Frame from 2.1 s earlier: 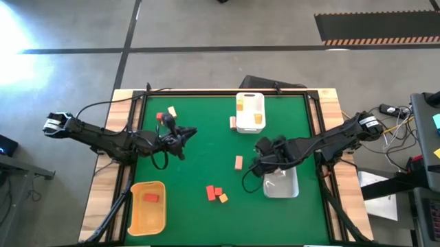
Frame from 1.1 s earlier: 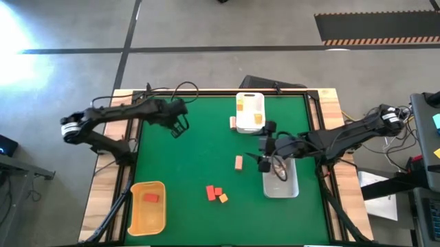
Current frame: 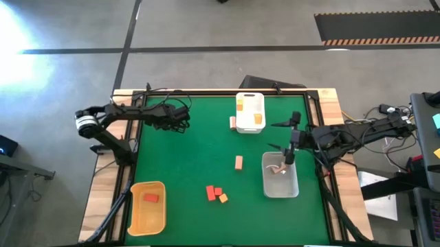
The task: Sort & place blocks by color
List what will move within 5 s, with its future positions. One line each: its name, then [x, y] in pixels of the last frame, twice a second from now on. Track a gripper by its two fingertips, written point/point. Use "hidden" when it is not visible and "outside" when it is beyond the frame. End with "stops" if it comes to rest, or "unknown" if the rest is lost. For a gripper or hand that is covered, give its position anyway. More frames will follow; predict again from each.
orange cube block: hidden hidden hidden hidden hidden [218, 134] [221, 142] [221, 142] [221, 142] [222, 143] [225, 138]
robot's left gripper: [164, 122]/[172, 124] [162, 119]/[170, 122] [160, 120]/[168, 123] [162, 122]/[167, 124] [203, 118]/[206, 122] [218, 133]/[218, 138] [222, 140]/[221, 145] [222, 141]/[222, 146] [222, 141]/[222, 147] [222, 139]/[222, 145] [219, 129]/[219, 143]
robot's right gripper: [269, 142]/[271, 126] [268, 143]/[271, 126] [268, 143]/[271, 126] [268, 143]/[271, 126] [255, 149]/[257, 132] [232, 151]/[237, 137] [221, 150]/[226, 136] [222, 146]/[225, 137] [222, 145]/[223, 140] [222, 144]/[223, 139] [224, 142]/[226, 137]

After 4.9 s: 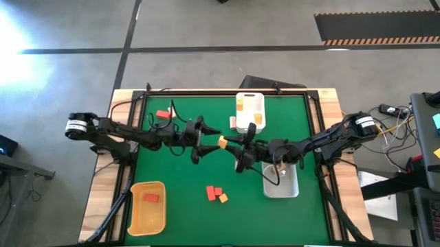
orange cube block: [223, 142] [235, 121] hidden hidden hidden hidden [247, 114] stops
robot's left gripper: [221, 132]/[221, 146] [204, 108]/[210, 123] [200, 104]/[208, 117] [200, 105]/[207, 118] [202, 107]/[209, 121] [220, 121]/[223, 135] [229, 118]/[230, 131] [231, 115]/[233, 126] [229, 113]/[231, 125] stops
robot's right gripper: [223, 144]/[225, 138] [235, 121]/[237, 116] [246, 112]/[249, 108] [247, 114]/[249, 110] [247, 113]/[251, 107] [245, 120]/[248, 113] [250, 140]/[251, 130] stops

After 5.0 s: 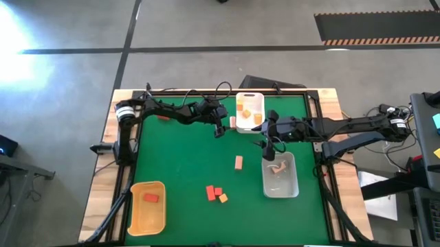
robot's left gripper: [227, 113]/[230, 127] [229, 112]/[233, 127] [228, 113]/[232, 127] [231, 110]/[234, 125] [216, 107]/[219, 122] [198, 105]/[203, 121] [206, 108]/[210, 122] [228, 123]/[231, 136] [230, 119]/[233, 131] [230, 115]/[233, 131] [230, 113]/[234, 127]
robot's right gripper: [250, 140]/[251, 130] [250, 140]/[251, 131] [250, 140]/[251, 131] [250, 137]/[252, 127] [238, 125]/[239, 121] [227, 115]/[227, 115] [238, 120]/[238, 120] [247, 127]/[247, 127] [256, 127]/[256, 127] stops

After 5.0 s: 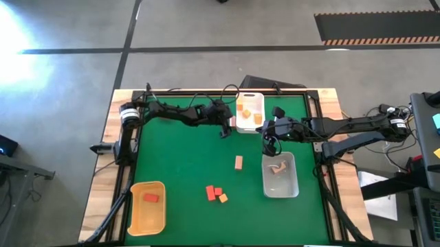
tan wooden cylinder: [232, 121] [232, 120] [233, 118] [232, 118] [232, 118] [230, 118] [228, 117] [228, 117] [228, 115] [228, 113] [228, 111]
robot's left gripper: [230, 113]/[234, 127] [226, 111]/[230, 125] [223, 109]/[232, 121] [222, 105]/[233, 114] [220, 108]/[231, 117] [215, 108]/[227, 117] [219, 111]/[231, 117] [217, 113]/[230, 120] [223, 111]/[229, 124] [223, 108]/[229, 120] [223, 110]/[225, 114]

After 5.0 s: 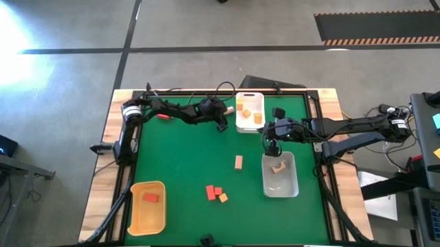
tan wooden cylinder: [228, 111] [229, 123] [228, 134] [225, 140] [225, 140] [225, 140] [242, 146] [264, 164] [283, 189] [283, 190] [283, 186]
robot's left gripper: [223, 110]/[225, 114] [226, 111]/[228, 116] [223, 135]/[224, 141] [222, 138]/[223, 144] [222, 138]/[223, 144] [222, 138]/[223, 145] [220, 133]/[222, 148] [220, 133]/[223, 148] [220, 133]/[223, 148] [208, 121]/[216, 131] [174, 112]/[178, 121]
robot's right gripper: [257, 130]/[257, 130] [250, 133]/[250, 133] [250, 135]/[250, 134] [234, 145]/[234, 131] [224, 145]/[224, 131] [224, 141]/[224, 135] [230, 145]/[230, 140] [276, 164]/[278, 160] [267, 166]/[270, 156] [247, 160]/[247, 149] [255, 154]/[255, 143]

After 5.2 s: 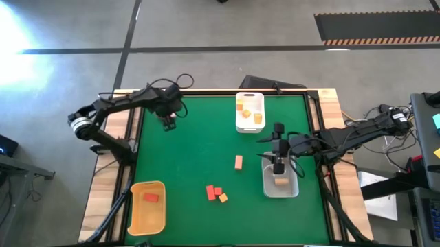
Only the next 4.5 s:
red rectangular block: hidden [163, 115] [163, 115] hidden hidden [179, 187] hidden hidden hidden [168, 203]
orange plastic bin: [147, 208] [147, 208] [147, 208] [147, 208] [147, 208] [147, 208] [147, 208] [147, 208] [155, 208] [162, 209]
robot's left gripper: [167, 111]/[170, 120] [164, 110]/[163, 120] [164, 109]/[164, 118] [164, 111]/[163, 116] [179, 112]/[179, 117] [192, 170]/[192, 176] [148, 205]/[148, 211] [148, 196]/[148, 209] [169, 191]/[171, 204] [187, 167]/[188, 180]

